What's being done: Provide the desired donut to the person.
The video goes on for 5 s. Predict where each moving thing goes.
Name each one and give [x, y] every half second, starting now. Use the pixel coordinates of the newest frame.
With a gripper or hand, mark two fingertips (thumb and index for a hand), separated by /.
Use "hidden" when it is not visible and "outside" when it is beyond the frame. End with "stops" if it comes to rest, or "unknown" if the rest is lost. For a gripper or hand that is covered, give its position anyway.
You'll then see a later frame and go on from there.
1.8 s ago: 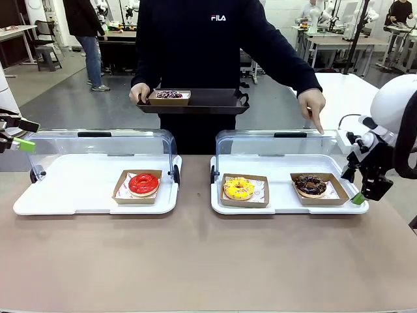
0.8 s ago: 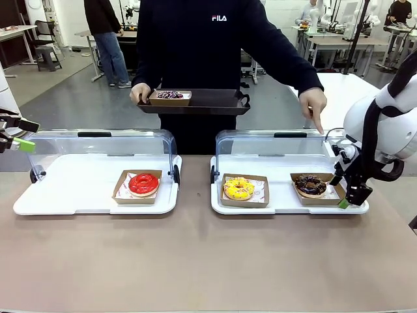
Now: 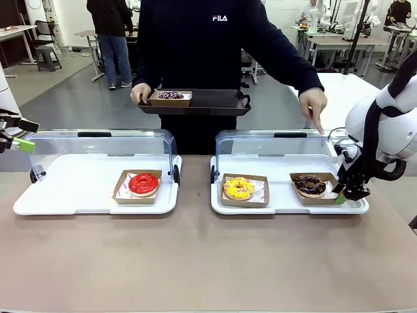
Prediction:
chocolate donut in paper box: [319, 188] [319, 185] [322, 183] [329, 171] [328, 148] [325, 137] stops
sprinkled donut in paper box: [171, 98] [171, 98] [171, 98] [170, 98] [169, 99] [169, 100] [166, 99] [163, 98] [160, 96] [160, 104] [159, 111]
dark serving tray with handles: [194, 102] [195, 102] [195, 102] [194, 102] [193, 103] [192, 103] [190, 103] [188, 102] [186, 101] [186, 108] [186, 115]
hand on the left: [145, 102]/[138, 104] [146, 102]/[139, 104] [147, 102]/[139, 104] [145, 101]/[138, 104] [144, 102]/[137, 104] [144, 101]/[136, 104] [141, 99]/[133, 104] [136, 96]/[129, 102] [131, 93]/[125, 101] [128, 100]/[125, 108] [126, 107]/[126, 115]
hand on the right: [309, 119]/[323, 134] [309, 119]/[323, 134] [309, 119]/[323, 134] [302, 113]/[312, 120] [268, 104]/[272, 110] [247, 99]/[249, 108] [245, 97]/[248, 107] [244, 96]/[247, 105] [244, 95]/[247, 103] [247, 102]/[248, 110] [251, 109]/[250, 116]
robot's right gripper: [332, 197]/[333, 199] [332, 200]/[333, 201] [337, 197]/[337, 197] [357, 191]/[357, 191] [357, 168]/[358, 168] [355, 152]/[356, 152] stops

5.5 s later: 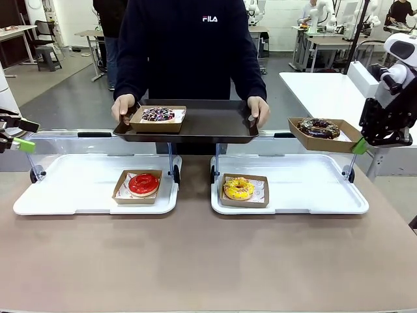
chocolate donut in paper box: [326, 134] [317, 129] [295, 115] [225, 94] [220, 110] [218, 115] [218, 117] [218, 116] [217, 115] [216, 112] [222, 105]
sprinkled donut in paper box: [158, 118] [158, 118] [158, 118] [158, 118] [158, 118] [158, 118] [158, 118] [158, 118] [158, 116] [159, 112] [170, 107]
dark serving tray with handles: [186, 122] [186, 122] [186, 122] [186, 122] [186, 122] [186, 122] [186, 122] [186, 122] [185, 120] [186, 116] [195, 110]
hand on the left: [123, 113]/[126, 123] [123, 113]/[126, 123] [123, 113]/[126, 123] [123, 113]/[126, 123] [123, 113]/[126, 123] [123, 113]/[126, 123] [123, 113]/[126, 123] [123, 113]/[126, 122] [124, 112]/[125, 120] [126, 107]/[123, 115] [140, 103]/[136, 112]
hand on the right: [255, 116]/[251, 123] [255, 116]/[251, 122] [255, 116]/[251, 122] [255, 116]/[251, 121] [255, 116]/[251, 121] [255, 116]/[251, 121] [255, 116]/[251, 121] [255, 115]/[251, 121] [253, 114]/[251, 121] [252, 112]/[250, 120] [254, 106]/[254, 113]
robot's right gripper: [355, 152]/[355, 152] [355, 152]/[355, 152] [316, 130]/[316, 130] [240, 108]/[240, 108] [233, 121]/[233, 121] [233, 124]/[233, 129] [232, 113]/[233, 129] [236, 110]/[237, 126] stops

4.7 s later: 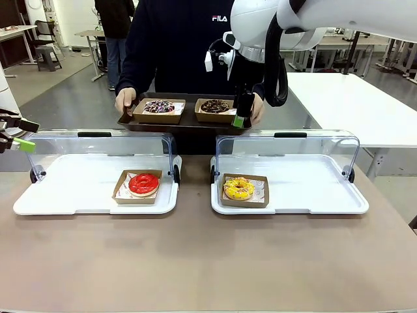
chocolate donut in paper box: [216, 110] [226, 102] [241, 95] [273, 92] [305, 89] [324, 87] hidden hidden hidden [341, 108] [341, 108]
sprinkled donut in paper box: [160, 110] [177, 105] [201, 100] [252, 97] [303, 95] [338, 98] [350, 109] [362, 120] stops
dark serving tray with handles: [186, 114] [201, 107] [221, 101] [262, 99] [303, 96] [332, 98] [342, 106] [352, 115] stops
hand on the left: [128, 105]/[123, 113] [148, 101]/[144, 112] [176, 99]/[174, 111] [241, 102]/[238, 114] [305, 106]/[301, 116] [347, 111]/[342, 120] [356, 118]/[350, 126] [364, 126]/[357, 132] [366, 128]/[358, 134] outside [245, 147]/[241, 154]
hand on the right: [252, 112]/[250, 120] [255, 102]/[257, 108] [261, 93]/[267, 97] [282, 89]/[288, 92] [303, 85]/[309, 87] [315, 83]/[322, 83] outside outside outside outside outside
robot's right gripper: [234, 109]/[234, 125] [234, 109]/[234, 125] [234, 109]/[234, 125] [269, 82]/[272, 98] [318, 103]/[323, 125] [337, 109]/[340, 129] [343, 104]/[345, 122] [348, 102]/[349, 120] stops

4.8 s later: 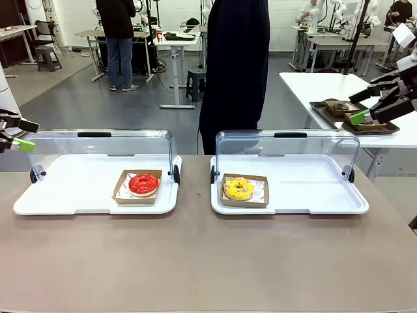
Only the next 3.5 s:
hand on the left: [242, 149]/[238, 155] [249, 143]/[246, 153] [250, 144]/[246, 154] [245, 147]/[240, 157] [245, 148]/[240, 157] [245, 149]/[240, 158] [242, 149]/[237, 158] outside

